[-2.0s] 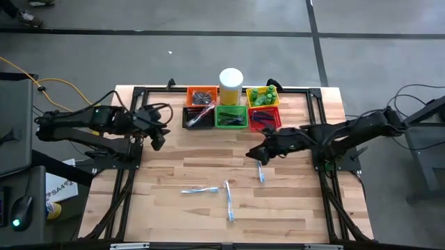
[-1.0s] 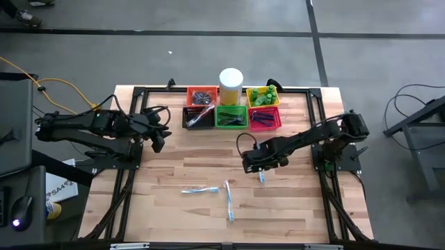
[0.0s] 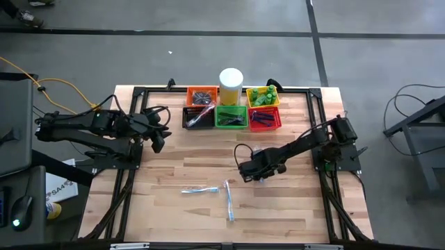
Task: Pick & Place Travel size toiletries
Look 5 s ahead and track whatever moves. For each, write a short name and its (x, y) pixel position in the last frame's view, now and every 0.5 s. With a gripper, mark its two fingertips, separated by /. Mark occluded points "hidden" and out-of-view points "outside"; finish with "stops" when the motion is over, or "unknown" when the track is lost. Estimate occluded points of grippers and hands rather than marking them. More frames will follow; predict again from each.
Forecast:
wrapped blue toothbrush: (259, 165) (258, 165) (250, 160) (219, 143) (210, 137) (209, 135) (209, 134) (209, 123) (205, 115) (202, 115) (201, 117)
robot's left gripper: (169, 128)/(172, 132) (169, 130)/(172, 134) (172, 132)/(174, 136) (192, 133)/(193, 140) (206, 127)/(207, 136) (210, 127)/(211, 133) (211, 130)/(211, 131) (207, 117)/(208, 118) (202, 103)/(202, 103) (205, 105)/(206, 106) (203, 108)/(204, 109)
robot's right gripper: (258, 177)/(262, 176) (258, 178)/(261, 177) (253, 173)/(255, 172) (228, 159)/(229, 157) (218, 152)/(218, 150) (217, 150)/(217, 148) (217, 148)/(217, 145) (227, 140)/(229, 132) (237, 125)/(241, 117) stops

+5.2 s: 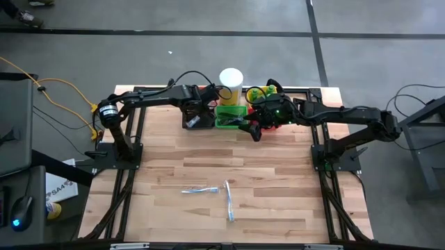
robot's left gripper: (201, 107)/(205, 110) (196, 104)/(201, 109) (191, 105)/(197, 110) (186, 128)/(190, 135) (180, 153)/(181, 161) (175, 167)/(177, 174) (181, 172)/(182, 180) (181, 178)/(182, 186) (183, 177)/(184, 185) (181, 173)/(181, 181) (186, 170)/(187, 178)
robot's right gripper: (239, 127)/(243, 119) (239, 126)/(244, 118) (240, 128)/(245, 121) (239, 138)/(245, 131) (239, 141)/(246, 135) (240, 145)/(246, 139) (240, 149)/(245, 140) (227, 169)/(228, 157) (228, 185)/(235, 178) (232, 192)/(241, 187) (222, 193)/(229, 185)

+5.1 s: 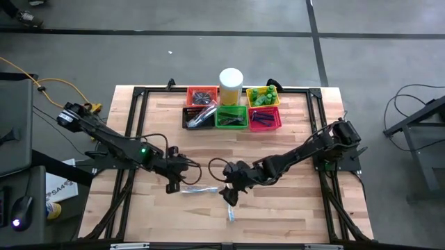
wrapped blue toothbrush: (229, 201) (229, 201) (231, 200) (239, 194) (246, 185) (247, 179) (248, 177) (248, 177) (247, 177) (241, 167) (228, 147)
robot's left gripper: (186, 170)/(187, 178) (187, 168)/(187, 176) (187, 168)/(187, 176) (187, 168)/(187, 176) (187, 168)/(187, 176) (187, 168)/(187, 176) (187, 168)/(188, 176) (187, 168)/(188, 176) (187, 167)/(188, 175) (189, 161)/(190, 169) (195, 140)/(198, 148)
robot's right gripper: (220, 193)/(225, 184) (224, 199)/(224, 198) (228, 207)/(228, 207) (238, 201)/(238, 201) (247, 187)/(247, 187) (249, 182)/(249, 182) (254, 181)/(255, 174) (251, 180)/(251, 173) (249, 178)/(249, 176) (246, 173)/(246, 173) (229, 146)/(229, 145)

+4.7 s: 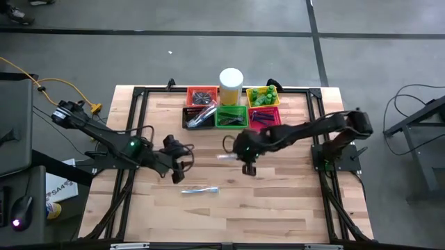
wrapped blue toothbrush: (235, 157) (224, 140) (218, 138) (212, 134) (211, 133) (208, 126) (201, 112) (202, 114) (200, 116) stops
robot's left gripper: (191, 155)/(193, 163) (199, 131)/(203, 139) (207, 126)/(211, 138) (207, 123)/(210, 135) (208, 129)/(208, 130) (206, 124)/(207, 125) (200, 102)/(200, 103) (202, 101)/(203, 102) (203, 109)/(204, 110) (202, 107)/(206, 111) (200, 114)/(204, 120)
robot's right gripper: (239, 162)/(239, 161) (222, 142)/(222, 142) (216, 136)/(216, 135) (210, 138)/(210, 138) (209, 135)/(209, 134) (211, 131)/(212, 124) (232, 114)/(235, 104) (235, 114)/(238, 104) (236, 116)/(239, 106) (235, 116)/(239, 106) (237, 119)/(241, 110)

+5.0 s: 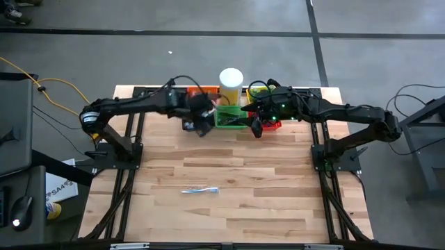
wrapped blue toothbrush: (200, 190) (200, 190) (200, 190) (200, 190) (200, 190) (203, 175) (207, 156) (211, 136) (213, 129) (215, 124) (216, 120)
robot's left gripper: (200, 114)/(204, 120) (196, 151)/(198, 159) (200, 176)/(199, 184) (206, 185)/(205, 197) (205, 187)/(205, 194) (205, 190)/(205, 191) (211, 166)/(211, 166) (215, 133)/(215, 134) (221, 121)/(221, 122) (220, 119)/(220, 119) (220, 117)/(220, 119)
robot's right gripper: (237, 119)/(241, 110) (238, 125)/(241, 115) (238, 126)/(240, 117) (240, 129)/(242, 120) (243, 132)/(244, 121) (245, 134)/(246, 124) (247, 136)/(248, 126) (230, 139)/(230, 127) (216, 133)/(217, 121) (212, 128)/(213, 117) (213, 126)/(212, 125)

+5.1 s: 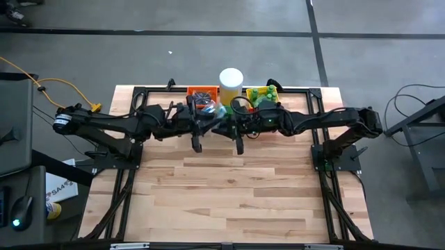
wrapped blue toothbrush: (217, 119) (222, 119) (220, 134) (220, 140) (219, 143) (219, 144) (219, 144) (215, 140) (209, 128) (203, 113) (200, 115)
robot's left gripper: (220, 117)/(220, 120) (207, 108)/(210, 118) (218, 122)/(218, 131) (217, 129)/(215, 135) (221, 135)/(219, 139) (220, 135)/(218, 138) (220, 137)/(219, 137) (217, 135)/(217, 135) (205, 126)/(205, 126) (198, 113)/(198, 113) (197, 116)/(197, 116)
robot's right gripper: (213, 127)/(213, 126) (220, 129)/(220, 128) (222, 148)/(222, 148) (222, 152)/(222, 152) (219, 158)/(219, 158) (219, 158)/(219, 158) (219, 158)/(219, 158) (220, 157)/(219, 157) (228, 138)/(227, 138) (231, 126)/(231, 126) (232, 127)/(232, 126)

